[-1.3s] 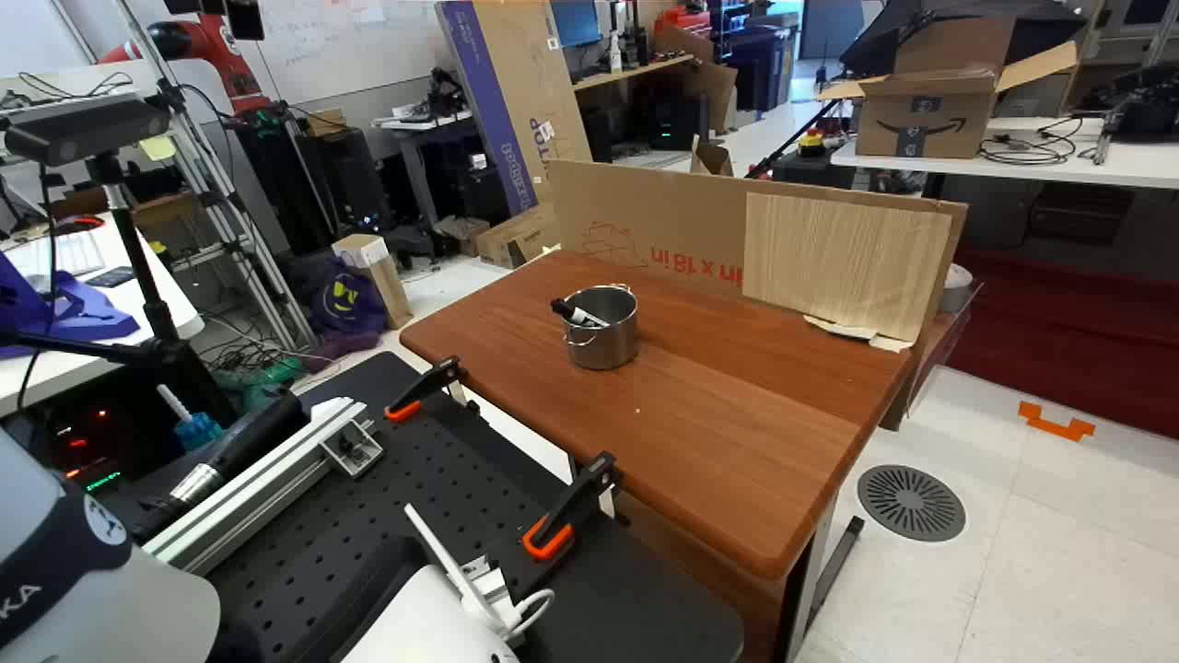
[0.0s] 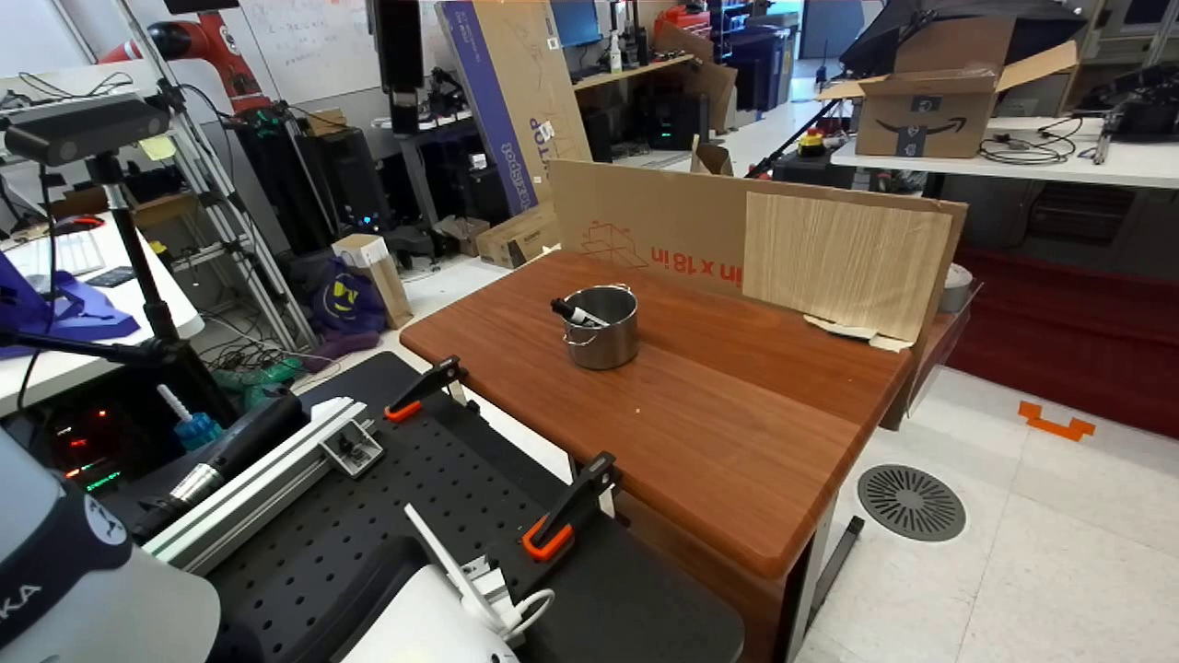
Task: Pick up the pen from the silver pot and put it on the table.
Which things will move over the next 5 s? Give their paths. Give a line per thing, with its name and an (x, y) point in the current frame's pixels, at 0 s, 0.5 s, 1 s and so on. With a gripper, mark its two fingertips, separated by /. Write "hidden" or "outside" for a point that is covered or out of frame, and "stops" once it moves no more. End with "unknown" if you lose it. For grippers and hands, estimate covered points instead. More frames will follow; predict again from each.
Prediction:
black and white marker pen: (588, 320) (588, 320) (588, 320) (588, 320) (588, 320) (589, 314) (586, 288) (609, 266) (662, 261) (712, 258) (727, 288)
gripper: (406, 133)/(397, 96) (503, 189)/(505, 146) (537, 260)/(549, 219) (558, 306)/(575, 271) (568, 316)/(580, 293) (573, 305)/(576, 299) (570, 290)/(573, 284) (566, 220)/(568, 214) (629, 201)/(629, 194) (693, 252)/(691, 243) (709, 318)/(707, 309)

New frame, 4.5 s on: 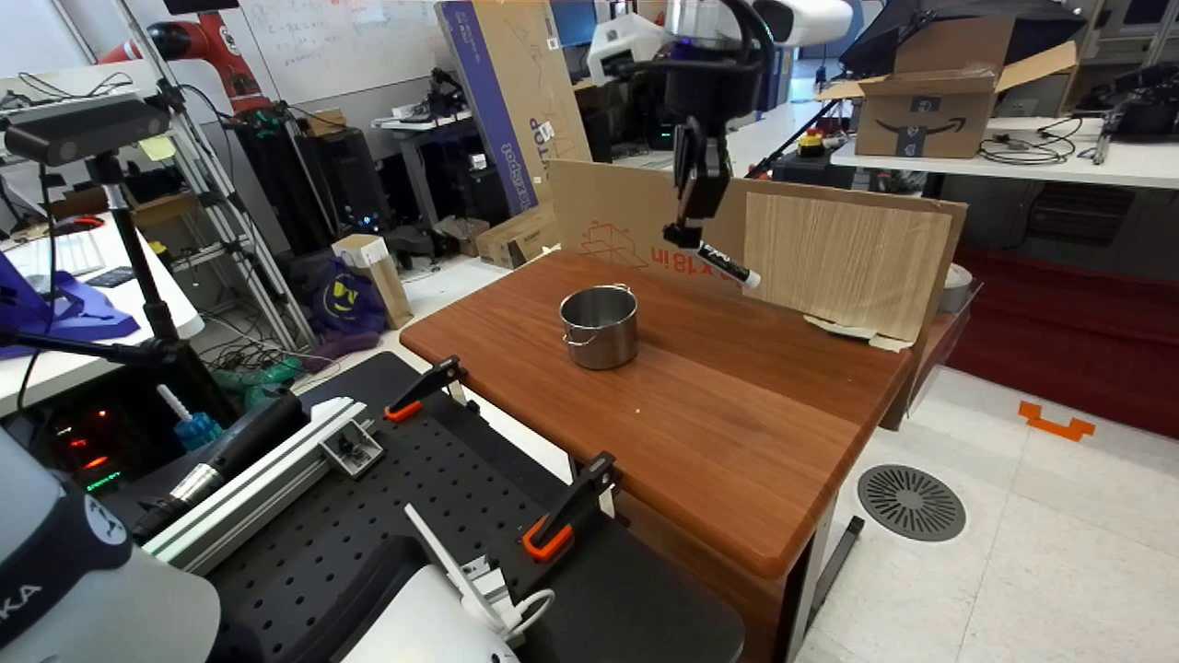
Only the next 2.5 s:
black and white marker pen: (711, 256) (726, 286) (740, 316) (746, 331) stops
gripper: (690, 247)/(688, 239) (708, 316)/(706, 308) (717, 334)/(715, 326) (724, 345)/(717, 320) (733, 341)/(720, 300) (726, 312)/(713, 269)

